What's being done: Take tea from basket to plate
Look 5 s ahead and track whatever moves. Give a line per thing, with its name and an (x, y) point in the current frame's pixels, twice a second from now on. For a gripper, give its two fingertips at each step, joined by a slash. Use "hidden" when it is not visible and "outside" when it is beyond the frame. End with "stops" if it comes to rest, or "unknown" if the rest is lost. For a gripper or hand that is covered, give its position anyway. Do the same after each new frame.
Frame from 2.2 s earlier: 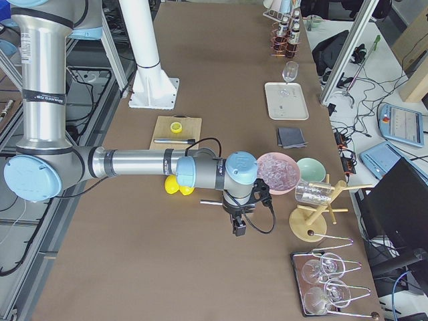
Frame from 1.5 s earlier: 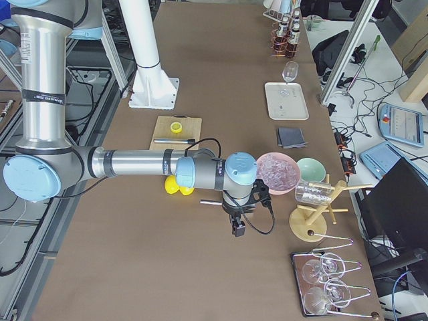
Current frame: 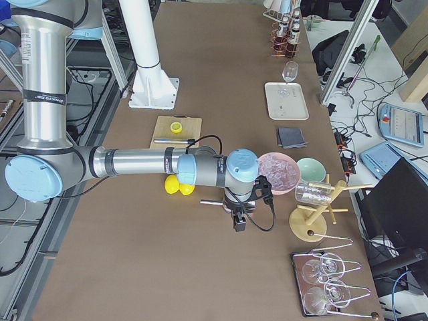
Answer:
copper wire basket: (284, 39) (284, 39) (284, 39) (284, 39) (284, 39) (284, 38) (283, 37) (282, 35) (275, 36) (266, 39) (256, 42)
tea bottle with white cap: (292, 41) (292, 41) (292, 41) (292, 41) (292, 41) (292, 41) (293, 39) (293, 38) (286, 39) (277, 41) (267, 44)
tea bottle with white cap: (281, 34) (281, 34) (281, 34) (281, 34) (281, 34) (281, 34) (279, 32) (278, 31) (270, 32) (260, 34) (250, 36)
tea bottle with white cap: (292, 28) (292, 28) (292, 28) (292, 28) (292, 28) (292, 28) (291, 27) (289, 26) (282, 26) (272, 27) (263, 28)
right gripper: (240, 231)/(238, 225) (238, 232)/(236, 225) (236, 231)/(235, 225) (239, 218)/(238, 212) (241, 205)/(240, 199) (244, 192)/(243, 186) (247, 179)/(246, 174) (250, 167)/(249, 161) (252, 162)/(250, 156) (253, 159)/(252, 154) (253, 157)/(253, 152)

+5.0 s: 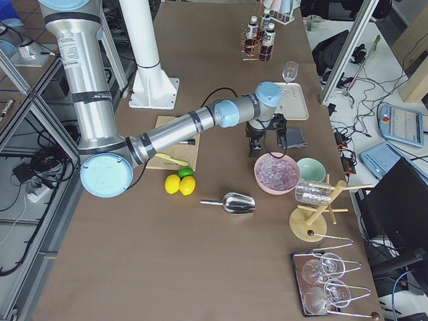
copper wire basket: (257, 41) (247, 48) (239, 56) (232, 67) (225, 77) (222, 83) (221, 87) (220, 90) stops
tea bottle with white cap: (267, 43) (259, 51) (251, 60) (244, 72) (237, 85) (234, 91) (232, 93) stops
tea bottle with white cap: (251, 36) (241, 43) (233, 52) (225, 64) (218, 76) (215, 81) (214, 84) stops
tea bottle with white cap: (263, 28) (254, 33) (245, 42) (239, 54) (233, 66) (230, 72) (229, 74) stops
right gripper: (253, 157)/(253, 152) (254, 153)/(254, 148) (254, 150)/(254, 145) (254, 148)/(254, 143) (254, 147)/(254, 142) (252, 135)/(252, 130) (251, 119)/(250, 115) (249, 103)/(248, 99) (242, 93)/(240, 89) (235, 84)/(233, 79) (233, 82)/(232, 77)
left gripper: outside outside (239, 15)/(243, 15) (233, 28)/(237, 28) (227, 40)/(231, 40) (225, 45)/(229, 45) stops

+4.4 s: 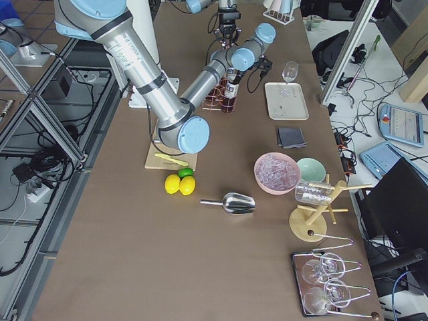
copper wire basket: (220, 90) (220, 90) (220, 90) (220, 90) (220, 90) (220, 90) (226, 83) (235, 71) (243, 60) (252, 49) (260, 37)
tea bottle with white cap: (230, 95) (230, 95) (230, 95) (231, 92) (235, 85) (242, 75) (258, 76) (280, 85) (286, 89) (286, 92) (287, 94)
tea bottle with white cap: (213, 87) (213, 87) (213, 87) (213, 87) (213, 87) (213, 87) (219, 79) (228, 66) (237, 54) (245, 42) (254, 31)
tea bottle with white cap: (227, 77) (227, 77) (227, 77) (227, 77) (227, 77) (227, 77) (232, 69) (241, 57) (248, 46) (256, 35) (264, 24)
right gripper: (235, 84)/(233, 80) (234, 82)/(232, 78) (233, 80)/(232, 76) (233, 77)/(232, 73) (238, 69)/(237, 65) (246, 56)/(246, 52) (264, 57)/(263, 53) (287, 66)/(285, 63) (292, 71)/(291, 68) (292, 75)/(290, 71) (291, 78)/(290, 75)
left gripper: (225, 47)/(229, 47) (225, 47)/(229, 47) (225, 47)/(229, 47) (225, 46)/(229, 46) (225, 46)/(229, 46) (225, 46)/(229, 46) (228, 38)/(232, 38) (234, 26)/(238, 26) outside outside outside

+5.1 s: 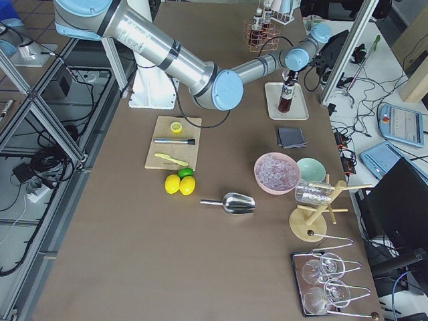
copper wire basket: (261, 35) (270, 34) (278, 34) (282, 36) (284, 39) stops
tea bottle with white cap: (256, 28) (265, 29) (274, 29) (278, 32) (281, 34) stops
tea bottle with white cap: (265, 22) (275, 23) (285, 25) (288, 26) stops
right gripper: (291, 79)/(290, 76) (291, 82)/(289, 78) (290, 85)/(289, 80) (288, 88)/(287, 83) (286, 91)/(284, 87) (271, 120)/(269, 115) (255, 150)/(254, 145) (237, 182)/(236, 176) (213, 218)/(213, 212) (199, 242)/(199, 235) (201, 246)/(201, 238)

